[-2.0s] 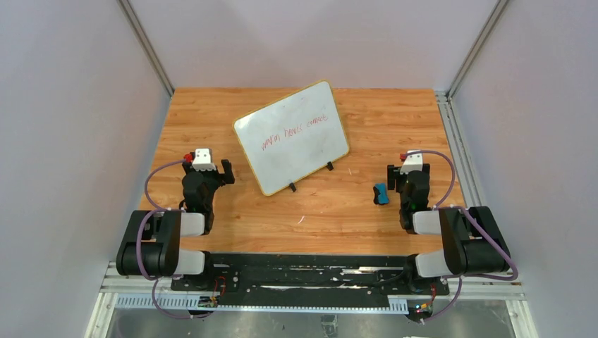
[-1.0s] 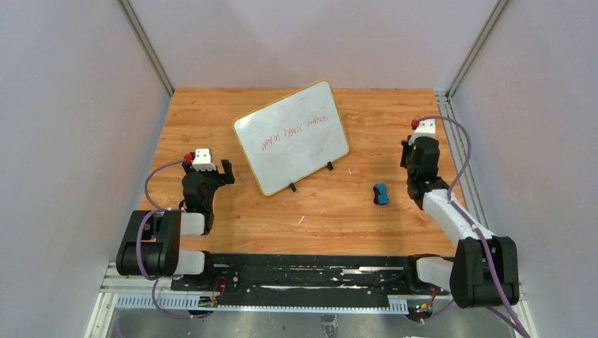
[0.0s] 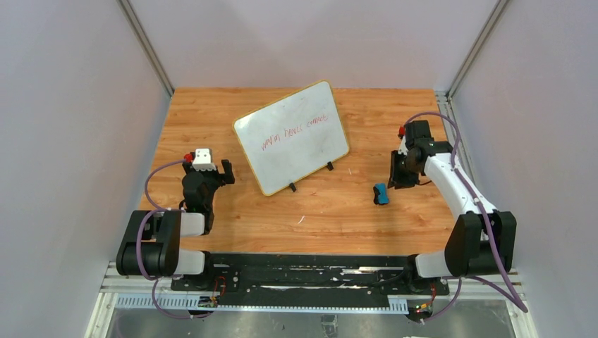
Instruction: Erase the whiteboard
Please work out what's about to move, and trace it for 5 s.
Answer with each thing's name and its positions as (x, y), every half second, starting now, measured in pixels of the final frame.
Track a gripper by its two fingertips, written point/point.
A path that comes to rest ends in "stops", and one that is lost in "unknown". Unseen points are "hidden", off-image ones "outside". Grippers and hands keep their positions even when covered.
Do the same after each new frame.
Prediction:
right gripper: (390, 188)/(403, 187) (384, 192)/(397, 194) (380, 193)/(394, 196) (378, 194)/(392, 197) (377, 193)/(393, 195) (377, 192)/(394, 194) (377, 192)/(393, 194) (376, 192)/(392, 193) (376, 191)/(390, 194) stops

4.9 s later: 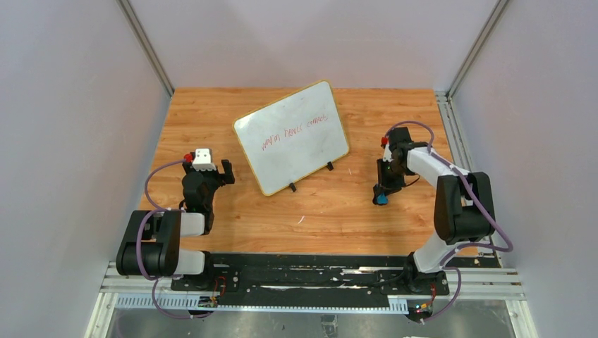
blue and black eraser: (380, 194) (378, 185) (373, 182) (368, 179) (364, 175) (363, 169) (363, 166) (364, 166) (364, 166) (359, 156) (351, 142)
left gripper: (225, 160)/(185, 162) (225, 160)/(185, 162) (230, 161)/(199, 159) (234, 162)/(213, 156) (238, 163)/(225, 153) (239, 159)/(226, 149) (241, 156)/(230, 146) (246, 152)/(237, 145) (251, 148)/(244, 143) stops
right gripper: (377, 192)/(387, 194) (376, 183)/(386, 185) (370, 180)/(380, 182) (365, 177)/(375, 179) (361, 174)/(371, 177) (360, 167)/(369, 171) (360, 164)/(368, 168) (361, 164)/(369, 169) (362, 164)/(370, 169) (357, 153)/(364, 160) (350, 137)/(355, 147)

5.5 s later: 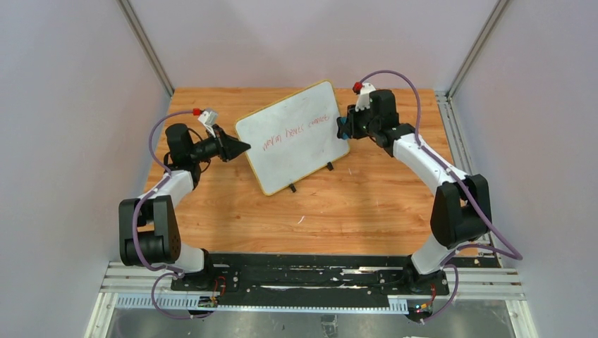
blue and black eraser: (344, 128) (340, 124) (332, 122) (328, 117) (321, 117) (312, 116) (310, 114) (319, 110) (314, 112) (295, 121) (297, 120)
right gripper: (343, 122)/(347, 134) (339, 118)/(344, 130) (331, 116)/(336, 128) (327, 112)/(331, 124) (320, 111)/(325, 123) (311, 111)/(316, 123) (309, 108)/(314, 121) (318, 105)/(323, 117) (313, 107)/(317, 119) (294, 115)/(299, 128) (296, 114)/(301, 126)

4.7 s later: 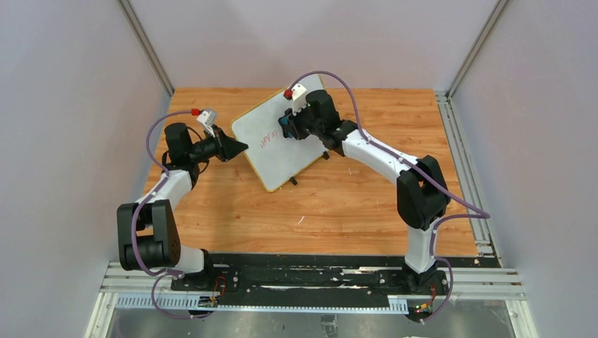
blue and black eraser: (286, 126) (306, 115) (314, 109) (313, 108) (319, 107) (320, 108) (307, 115) (294, 122) (285, 127) (291, 125) (296, 122)
right gripper: (285, 120)/(291, 133) (305, 109)/(309, 121) (313, 103)/(317, 116) (312, 103)/(317, 115) (318, 102)/(323, 114) (319, 102)/(324, 115) (306, 109)/(311, 122) (293, 117)/(298, 129) (284, 122)/(290, 134) (290, 119)/(295, 131) (295, 116)/(300, 128)

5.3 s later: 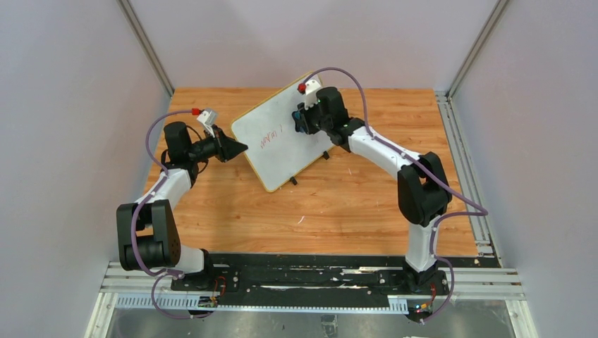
blue and black eraser: (299, 120) (283, 131) (292, 124) (298, 120) (275, 130) (261, 138) (261, 139) (276, 134) (266, 144) (256, 155) (258, 153)
right gripper: (298, 115)/(303, 127) (282, 125)/(287, 137) (291, 118)/(296, 130) (297, 114)/(302, 126) (275, 125)/(280, 137) (260, 132)/(266, 145) (260, 134)/(266, 146) (275, 129)/(280, 141) (265, 138)/(270, 150) (255, 149)/(261, 161) (257, 147)/(262, 159)

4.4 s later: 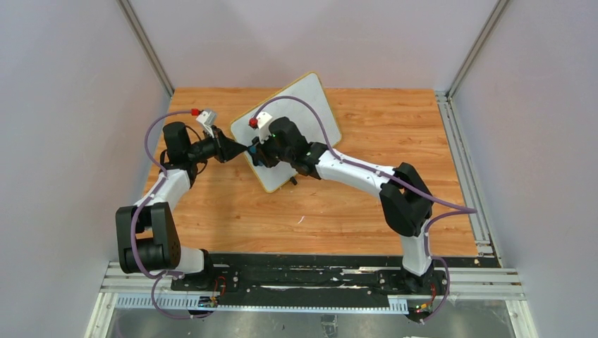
blue and black eraser: (256, 155) (257, 153) (275, 147) (310, 139) (345, 131) (371, 159) (377, 178) (373, 183) stops
left gripper: (247, 148)/(245, 146) (247, 148)/(245, 146) (247, 148)/(245, 146) (247, 148)/(245, 146) (248, 148)/(246, 146) (248, 148)/(246, 146) (248, 148)/(246, 146) (248, 151)/(242, 145) (249, 155)/(239, 146) (248, 159)/(237, 148) (227, 151)/(205, 147)
right gripper: (255, 149)/(261, 162) (256, 147)/(262, 160) (274, 142)/(279, 154) (307, 134)/(313, 146) (341, 127)/(347, 138) (368, 157)/(377, 161) (373, 176)/(383, 178) (373, 179)/(387, 180) (375, 178)/(390, 179) (377, 178)/(392, 179) (381, 178)/(395, 180)

